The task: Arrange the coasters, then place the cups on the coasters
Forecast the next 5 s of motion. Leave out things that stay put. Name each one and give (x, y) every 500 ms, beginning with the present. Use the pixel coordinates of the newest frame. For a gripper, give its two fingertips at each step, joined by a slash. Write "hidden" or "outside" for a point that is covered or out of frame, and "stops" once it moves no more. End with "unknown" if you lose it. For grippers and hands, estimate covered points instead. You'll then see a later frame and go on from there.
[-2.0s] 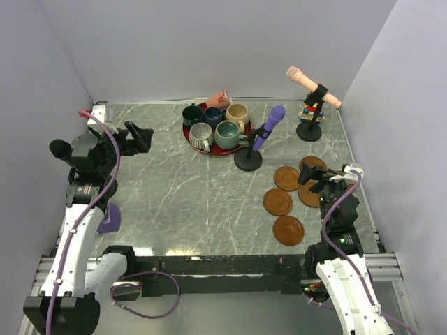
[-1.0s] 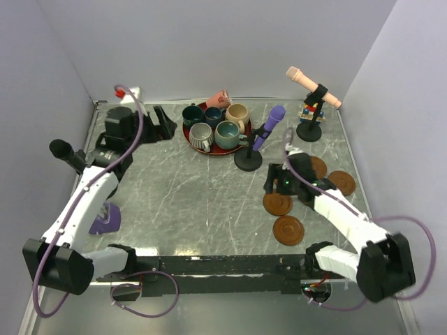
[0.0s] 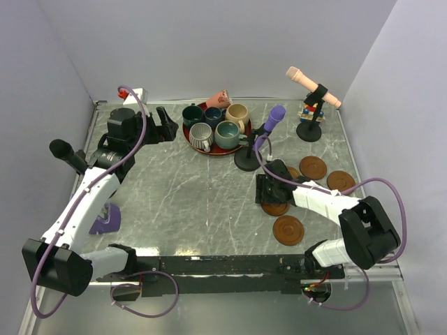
brown wooden coaster: (275, 203) (236, 207) (214, 207) (213, 207) (213, 207) (208, 206) (201, 204) (200, 198) (198, 192) stops
robot's right gripper: (256, 200)/(269, 201) (220, 207)/(232, 204) (195, 204)/(207, 200) (217, 199)/(234, 193) (215, 207)/(231, 202) (210, 205)/(220, 202) (203, 195)/(212, 193) (203, 183)/(212, 181) (201, 182)/(211, 179) (208, 175)/(223, 171) (267, 177)/(283, 179)

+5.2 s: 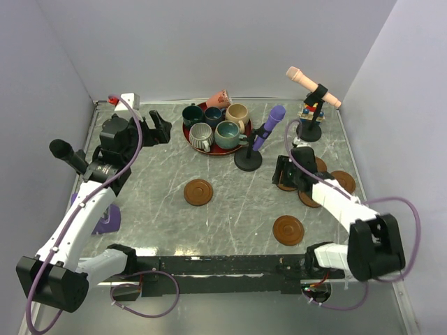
brown wooden coaster: (287, 178) (287, 178) (287, 178) (287, 179) (281, 182) (272, 187) (265, 194) (262, 200) (257, 206) (245, 215) (232, 225)
purple microphone on black stand: (259, 139) (259, 139) (259, 139) (259, 139) (257, 139) (252, 147) (248, 154) stops
robot's right gripper: (273, 178)/(287, 181) (270, 180)/(284, 181) (270, 174)/(285, 177) (272, 178)/(285, 180) (266, 181)/(279, 183) (254, 190)/(266, 191) (253, 193)/(265, 196) (252, 201)/(263, 203) (245, 207)/(255, 209) (237, 212)/(248, 212) (218, 229)/(228, 226)

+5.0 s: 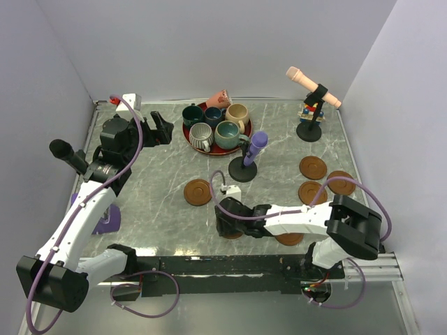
brown wooden coaster: (231, 225) (223, 232) (218, 234) (218, 234) (218, 234) (218, 234) (215, 234) (207, 232) (201, 228) (200, 224) (198, 221)
robot's right gripper: (218, 229)/(228, 226) (206, 236)/(215, 232) (215, 235)/(227, 229) (219, 235)/(232, 230) (225, 236)/(240, 231) (221, 234)/(235, 229) (215, 232)/(229, 227) (210, 228)/(222, 223) (203, 221)/(214, 217) (203, 217)/(214, 214) (203, 215)/(213, 211)

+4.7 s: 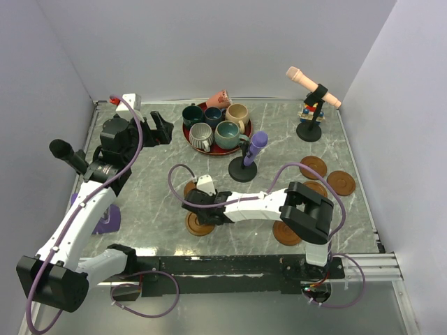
brown wooden coaster: (288, 230) (288, 230) (288, 230) (288, 230) (288, 230) (286, 230) (285, 229) (269, 225) (242, 214) stops
robot's right gripper: (204, 216)/(214, 212) (202, 214)/(212, 211) (199, 214)/(210, 210) (197, 213)/(211, 207) (218, 203)/(235, 200) (270, 219)/(287, 223) (270, 224)/(284, 227) (256, 222)/(268, 224) (223, 208)/(235, 207) (222, 208)/(240, 205) (243, 232)/(261, 228)

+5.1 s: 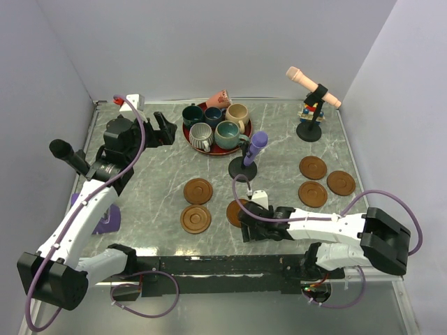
brown wooden coaster: (240, 213) (240, 213) (239, 207) (234, 199) (229, 194) (227, 190) stops
robot's right gripper: (245, 235)/(263, 231) (247, 233)/(260, 230) (239, 225)/(249, 222) (234, 215)/(244, 213) (229, 209)/(239, 207) (226, 205)/(235, 203) (225, 204)/(235, 202) (226, 211)/(242, 207) (269, 187)/(285, 189) (299, 160)/(316, 167) (298, 150)/(314, 153)

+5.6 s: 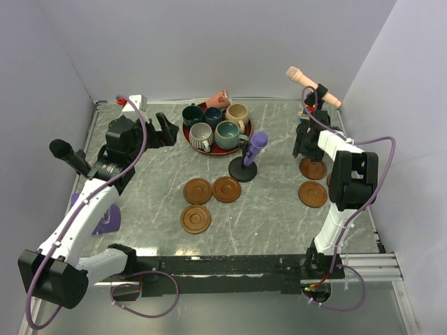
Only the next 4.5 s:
brown wooden coaster: (313, 167) (313, 167) (309, 167) (288, 174) (281, 181) (281, 181) (282, 182) (283, 188) (279, 199) (277, 202)
purple microphone on black stand: (248, 157) (248, 157) (248, 157) (248, 157) (248, 157) (248, 157) (248, 157) (248, 158) (247, 161) (247, 166)
robot's right gripper: (296, 157)/(311, 160) (297, 165)/(310, 169) (293, 165)/(305, 168) (273, 174)/(284, 175) (268, 173)/(289, 174) (270, 171)/(291, 172) (271, 174)/(292, 176) (271, 182)/(291, 183) (263, 197)/(283, 196) (262, 197)/(282, 199)

